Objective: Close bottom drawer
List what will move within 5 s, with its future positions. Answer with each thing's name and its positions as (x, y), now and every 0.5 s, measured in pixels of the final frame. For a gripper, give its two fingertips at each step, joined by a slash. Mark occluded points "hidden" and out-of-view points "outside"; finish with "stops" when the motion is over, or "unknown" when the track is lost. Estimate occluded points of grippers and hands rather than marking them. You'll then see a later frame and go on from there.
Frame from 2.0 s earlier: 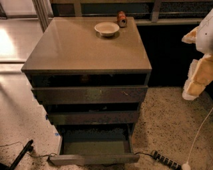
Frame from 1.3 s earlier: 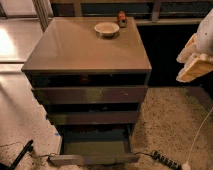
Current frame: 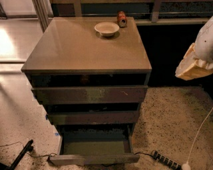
robot gripper: (176, 71)/(176, 76) (167, 93)/(166, 97) (159, 115)/(158, 119) (154, 130)/(154, 134) (154, 134)/(154, 138) (152, 143)/(152, 147) (149, 153)/(149, 156) (145, 155)/(145, 158) (136, 151)/(135, 154) (132, 148)/(131, 151) (132, 149)/(131, 152)

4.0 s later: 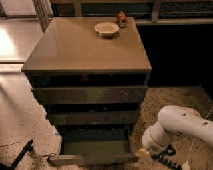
robot gripper: (136, 151)/(135, 154) (132, 148)/(131, 151) (132, 149)/(131, 152) (131, 158)/(130, 161) (130, 164)/(129, 167) (126, 163)/(125, 166) (122, 159)/(122, 162) (123, 161)/(122, 164) (123, 166)/(122, 168) (122, 169)/(121, 169) (119, 169)/(118, 169)

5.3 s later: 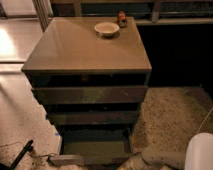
grey drawer: (95, 146) (95, 146) (95, 145) (95, 142) (95, 141) (95, 141) (95, 141) (96, 138) (96, 137) stops
robot gripper: (117, 169)/(116, 169) (116, 165)/(115, 168) (114, 159)/(114, 161) (114, 154)/(114, 156) (115, 156)/(115, 158) (115, 158)/(115, 160) (112, 155)/(112, 158) (109, 149)/(109, 151) (106, 143)/(106, 146) (105, 140)/(104, 142) (109, 146)/(109, 148)

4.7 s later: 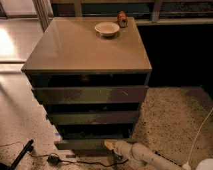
robot gripper: (105, 140)/(105, 143) (110, 148)/(110, 151) (111, 148)/(111, 151) (109, 144)/(108, 147) (105, 134)/(105, 136) (106, 135)/(106, 138) (110, 140)/(109, 143) (113, 144)/(112, 147) (112, 144)/(111, 147) (109, 144)/(109, 146) (108, 144)/(108, 146)

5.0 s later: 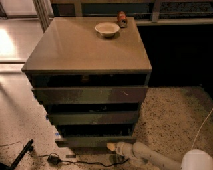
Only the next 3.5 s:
grey drawer: (96, 134) (96, 134) (96, 132) (96, 130) (96, 128) stops
robot gripper: (108, 144)/(108, 146) (107, 142)/(106, 145) (105, 140)/(105, 143) (104, 137)/(103, 140) (102, 134)/(102, 137) (100, 134)/(100, 137) (106, 140)/(105, 143) (111, 146)/(111, 149)

